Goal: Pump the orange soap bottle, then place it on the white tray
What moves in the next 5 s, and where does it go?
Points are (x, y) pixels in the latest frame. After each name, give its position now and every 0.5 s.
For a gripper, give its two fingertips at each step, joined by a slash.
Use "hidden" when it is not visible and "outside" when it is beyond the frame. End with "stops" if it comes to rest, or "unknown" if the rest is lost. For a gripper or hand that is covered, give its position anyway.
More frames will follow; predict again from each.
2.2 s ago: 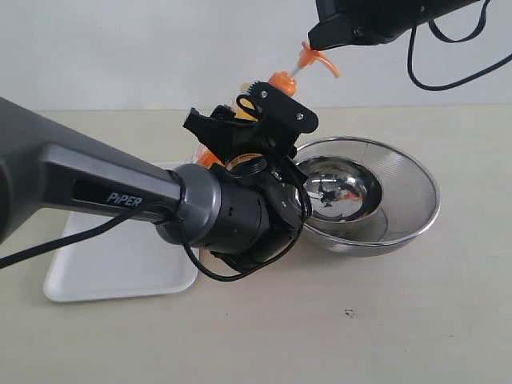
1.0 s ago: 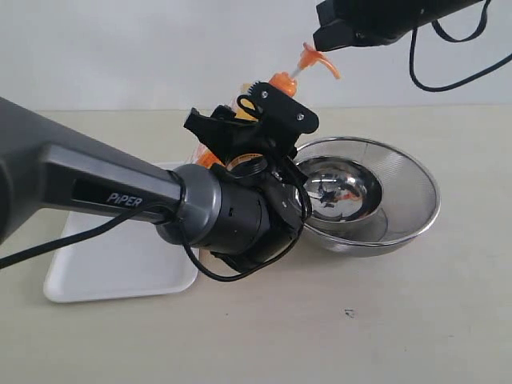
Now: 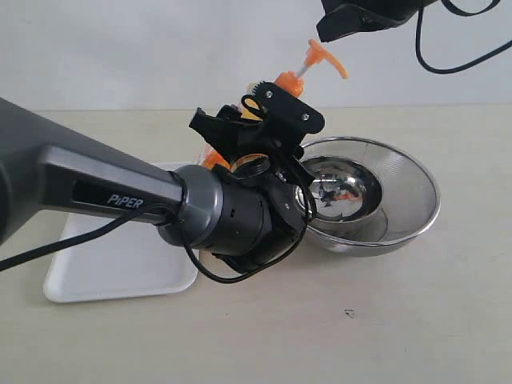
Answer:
robot's right gripper: (320, 33)/(320, 33) (316, 41)/(316, 41) (313, 50)/(313, 50) (308, 52)/(308, 52) (299, 53)/(299, 53) stops

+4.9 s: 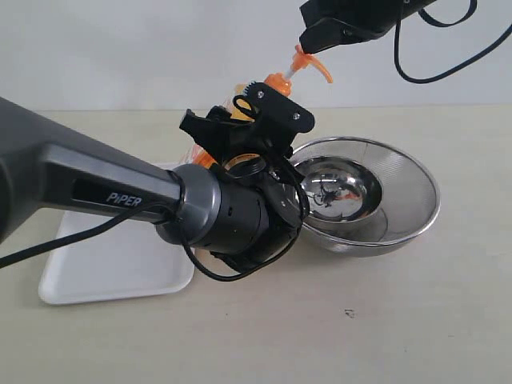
orange soap pump bottle: (239, 157) (242, 157) (246, 157) (246, 157) (248, 156) (249, 156) (250, 156) (248, 156) (245, 155) stops
robot's left gripper: (226, 113)/(268, 135) (229, 113)/(271, 135) (235, 112)/(277, 135) (235, 112)/(277, 135) (238, 111)/(280, 134) (240, 111)/(283, 134) (241, 111)/(283, 134) (240, 111)/(282, 134) (238, 111)/(280, 133) (233, 111)/(275, 132) (233, 111)/(275, 132)
robot's right gripper: (299, 55)/(299, 55) (306, 42)/(306, 42) outside (325, 26)/(325, 26) (323, 28)/(323, 28) (323, 31)/(323, 31) (322, 34)/(322, 34) (313, 43)/(313, 43) (305, 44)/(305, 44) (293, 44)/(293, 44) (293, 44)/(293, 44)

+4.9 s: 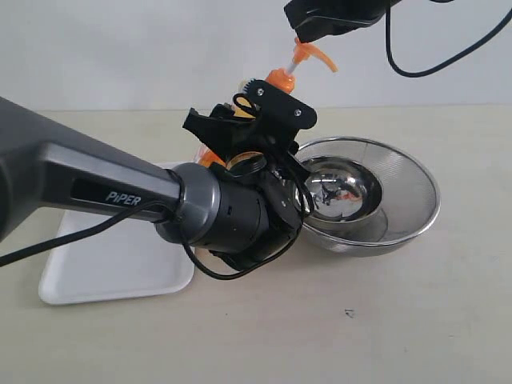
robot's left gripper: (233, 111)/(275, 132) (232, 111)/(275, 132) (228, 110)/(270, 132) (228, 111)/(270, 133) (228, 111)/(269, 133) (228, 111)/(269, 133) (245, 111)/(286, 135) (243, 110)/(285, 133) (241, 110)/(283, 133) (241, 110)/(283, 133) (232, 109)/(278, 126)
robot's right gripper: (293, 44)/(293, 44) (293, 47)/(293, 47) (290, 57)/(290, 57) (290, 59)/(290, 59) (290, 59)/(290, 59) (290, 59)/(290, 59) outside outside outside stops

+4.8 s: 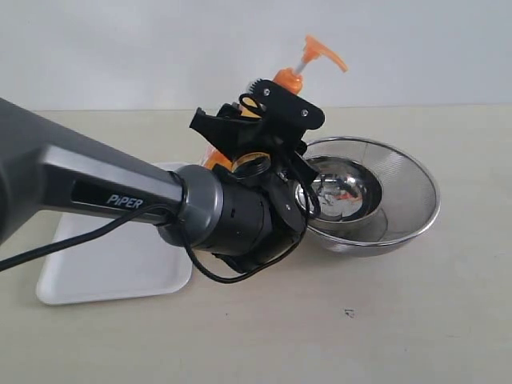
orange soap pump bottle: (248, 155) (243, 146) (241, 142) (241, 142) (242, 142) (244, 140) (246, 137) (248, 134) (238, 120) (217, 104) (186, 102)
robot's left gripper: (237, 110)/(280, 131) (224, 103)/(272, 115) (215, 103)/(266, 102) (216, 111)/(266, 106) (216, 109)/(267, 106) (220, 102)/(272, 100) (222, 99)/(273, 98) (224, 94)/(276, 95) (212, 77)/(265, 77) (194, 53)/(251, 58) (170, 61)/(226, 70)

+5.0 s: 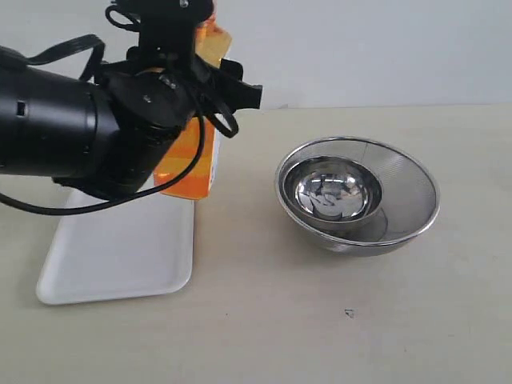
orange soap pump bottle: (186, 102) (141, 109) (106, 136) (99, 143) (105, 147) (104, 149) (106, 155) (108, 160) (109, 163) (109, 165) (106, 172)
robot's left gripper: (170, 61)/(226, 70) (122, 60)/(179, 76) (90, 91)/(142, 105) (93, 118)/(138, 130) (87, 108)/(133, 116) (87, 113)/(132, 123) (87, 113)/(132, 123) (77, 95)/(142, 109) (74, 92)/(142, 106) (36, 36)/(115, 61) outside/(78, 70)

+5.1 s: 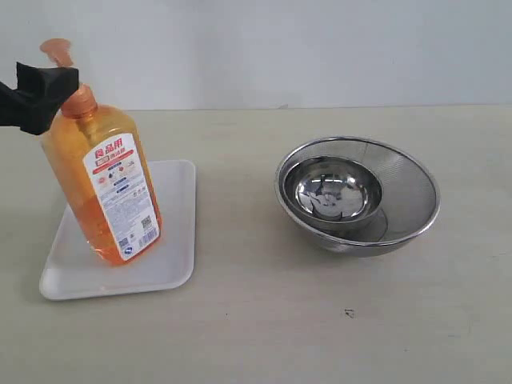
orange soap pump bottle: (105, 174) (119, 188) (136, 154) stops
robot's left gripper: outside/(71, 70) outside/(74, 22) outside outside/(80, 1) outside/(71, 24) (22, 25)/(53, 25) (18, 15)/(22, 15) (20, 76)/(24, 76) (25, 71)/(29, 72) (84, 95)/(86, 96) (92, 107)/(94, 108)
robot's right gripper: outside outside outside outside outside outside outside outside (242, 103)/(242, 103) (185, 131)/(185, 131) (168, 150)/(168, 150)

